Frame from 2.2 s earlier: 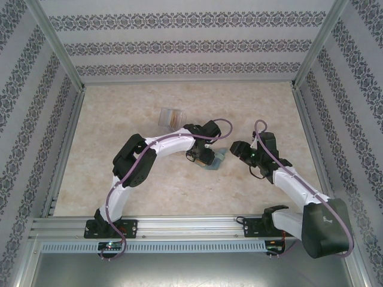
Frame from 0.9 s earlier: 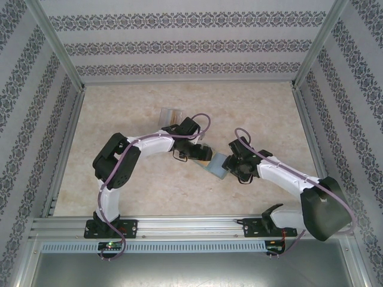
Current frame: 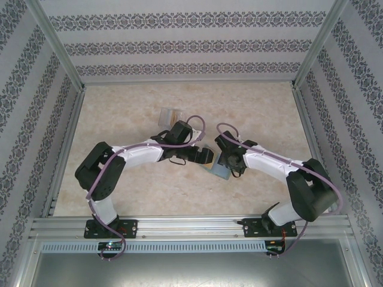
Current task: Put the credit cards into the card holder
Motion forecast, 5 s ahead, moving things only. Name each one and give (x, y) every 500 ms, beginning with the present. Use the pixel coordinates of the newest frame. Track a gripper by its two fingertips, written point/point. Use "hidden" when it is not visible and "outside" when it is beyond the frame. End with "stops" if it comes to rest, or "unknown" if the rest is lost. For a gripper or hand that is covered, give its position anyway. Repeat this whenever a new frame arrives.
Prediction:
teal card holder: (214, 163) (214, 163) (213, 162) (210, 162) (209, 162) (209, 162) (208, 163) (205, 163) stops
orange credit card: (208, 158) (208, 158) (206, 160) (204, 164) (202, 166) (202, 166) (202, 166) (197, 166) stops
robot's left gripper: (198, 156)/(212, 159) (194, 156)/(209, 158) (190, 154)/(205, 156) (182, 154)/(198, 153) (177, 156)/(194, 155) (174, 155)/(191, 154) (173, 154)/(190, 152) (172, 154)/(190, 153) (171, 156)/(188, 155) (161, 154)/(179, 151) (145, 147)/(164, 142)
robot's right gripper: (225, 161)/(237, 167) (235, 165)/(240, 167) (234, 162)/(234, 162) (230, 152)/(230, 152) (224, 146)/(233, 145) (214, 163)/(225, 162) (214, 163)/(224, 163) (204, 162)/(213, 163) (199, 161)/(207, 163) (191, 165)/(199, 166) (191, 162)/(198, 163)

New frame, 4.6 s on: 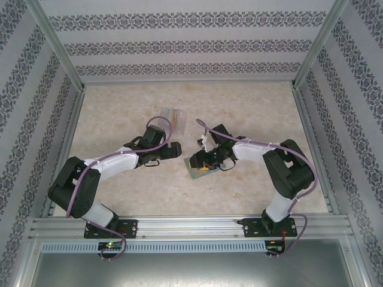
clear plastic card box: (172, 120) (172, 120) (172, 120) (172, 120) (172, 120) (169, 121) (166, 120) (164, 120) stops
orange credit card: (174, 118) (174, 118) (174, 118) (174, 118) (174, 118) (171, 119) (166, 118) stops
robot's left gripper: (159, 153)/(177, 150) (143, 142)/(162, 137) (151, 118)/(171, 115) (155, 115)/(175, 116) (154, 119)/(172, 121) (151, 118)/(169, 121) (149, 116)/(164, 118) (152, 114)/(162, 115) (151, 113)/(166, 115) (152, 116)/(166, 118) (152, 116)/(162, 117)
robot's right gripper: (190, 167)/(197, 168) (191, 159)/(198, 160) (206, 128)/(221, 128) (213, 130)/(232, 130) (216, 134)/(234, 137) (216, 133)/(233, 137) (213, 133)/(230, 136) (212, 132)/(228, 136) (211, 130)/(227, 134) (212, 129)/(228, 133) (214, 128)/(230, 132)

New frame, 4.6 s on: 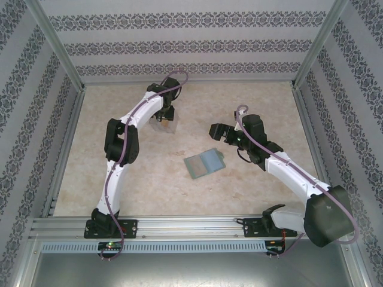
clear plastic card box: (164, 120) (162, 119) (159, 119) (158, 119) (157, 118) (156, 118) hidden hidden hidden (156, 118) (156, 118)
orange credit card: (165, 118) (163, 118) (161, 117) (161, 116) (167, 114) (175, 113) (195, 116) (207, 121) (209, 126) (210, 140) (209, 160)
robot's left gripper: (153, 116)/(166, 118) (152, 115)/(161, 117) (150, 113)/(157, 114) (154, 114)/(155, 114) (158, 111)/(159, 111) (172, 110)/(172, 110) (195, 118)/(195, 117) (201, 121)/(201, 120) (204, 124)/(204, 124) (193, 137)/(200, 134) (175, 161)/(189, 160)
robot's right gripper: (212, 129)/(228, 133) (214, 128)/(230, 132) (214, 129)/(230, 134) (213, 130)/(229, 135) (210, 133)/(225, 138) (210, 125)/(222, 133) (208, 121)/(212, 126) (212, 125)/(214, 128) (213, 127)/(213, 128) (216, 140)/(216, 140) (212, 162)/(212, 162)

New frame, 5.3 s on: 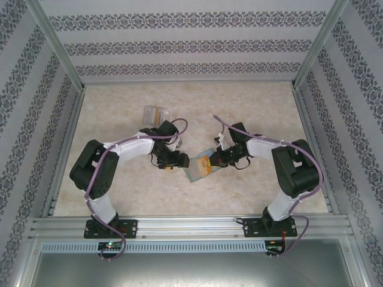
teal card holder: (202, 165) (203, 166) (201, 168) (197, 170) (191, 173) (190, 173) (187, 176) (187, 176) (190, 172) (191, 171) (195, 171)
orange credit card: (195, 169) (196, 170) (194, 172) (190, 174) (184, 176) (182, 177) (180, 179) (180, 179) (183, 174) (183, 173) (187, 173)
orange credit card: (205, 166) (206, 162) (203, 163) (199, 166) (194, 169) (192, 169) (190, 171) (190, 170) (194, 167) (194, 165) (196, 164)
robot's left gripper: (173, 168)/(186, 168) (171, 171)/(184, 170) (170, 170)/(183, 171) (167, 169)/(180, 170) (162, 171)/(174, 172) (160, 172)/(172, 172) (160, 172)/(172, 172) (158, 175)/(170, 174) (162, 179)/(168, 178) (170, 178)/(176, 177) (177, 178)/(183, 177)
robot's right gripper: (209, 165)/(209, 165) (210, 161)/(210, 161) (208, 162)/(208, 162) (203, 166)/(203, 166) (199, 168)/(199, 168) (197, 168)/(197, 168) (195, 171)/(195, 171) (195, 169)/(195, 169) (199, 167)/(199, 167) stops

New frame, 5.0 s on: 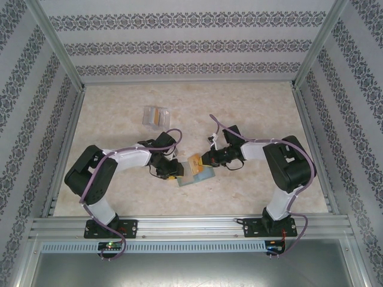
orange credit card: (196, 164) (199, 169) (197, 169) (194, 170) (191, 173) (190, 173) stops
robot's right gripper: (200, 164)/(200, 164) (203, 169)/(203, 169) (198, 168)/(198, 168) (199, 170)/(199, 170) (195, 174)/(195, 174) (194, 173)/(195, 174) (197, 174)/(199, 174) (194, 176)/(194, 176) (192, 175)/(193, 175) (192, 175)/(197, 175) (196, 177)/(197, 177)

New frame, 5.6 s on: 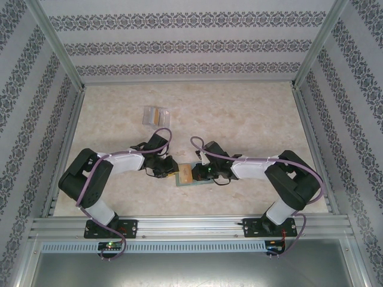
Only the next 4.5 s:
teal card holder: (194, 173) (194, 174) (194, 174) (194, 175) (194, 175) (193, 174) (188, 174) (182, 173) stops
orange credit card: (186, 173) (186, 173) (186, 173) (186, 173) (186, 173) (185, 173) (180, 172) (175, 171) stops
robot's left gripper: (176, 174)/(178, 172) (175, 172)/(178, 171) (161, 138)/(170, 137) (153, 135)/(164, 134) (151, 149)/(170, 147) (152, 148)/(171, 146) (150, 147)/(169, 145) (147, 145)/(165, 141) stops
robot's right gripper: (193, 176)/(193, 176) (192, 177)/(194, 177) (193, 158)/(203, 156) (195, 170)/(211, 167) (192, 185)/(209, 184) (188, 180)/(205, 180) (175, 180)/(191, 180) (172, 181)/(187, 179) (175, 181)/(193, 178) (178, 182)/(197, 180)

